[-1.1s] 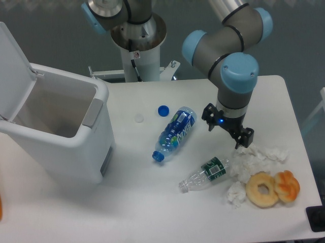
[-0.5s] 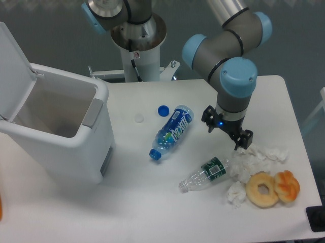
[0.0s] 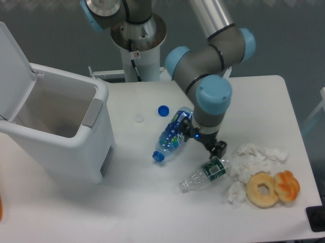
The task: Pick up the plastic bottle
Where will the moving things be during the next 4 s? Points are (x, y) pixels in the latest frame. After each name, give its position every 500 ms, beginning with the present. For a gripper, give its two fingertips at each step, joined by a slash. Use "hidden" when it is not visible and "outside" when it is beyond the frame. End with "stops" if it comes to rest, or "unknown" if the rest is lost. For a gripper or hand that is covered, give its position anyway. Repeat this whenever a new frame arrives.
blue-labeled plastic bottle: (175, 133) (179, 136) (177, 134) (174, 132) (173, 132) (175, 132) (187, 136) (215, 136) (235, 132)
gripper: (211, 155)/(187, 139) (190, 161)/(168, 145) (168, 165)/(146, 151) (167, 163)/(145, 149) (166, 161)/(145, 146) (158, 156)/(153, 153) (168, 163)/(168, 163) (196, 166)/(196, 166) (220, 159)/(218, 158)

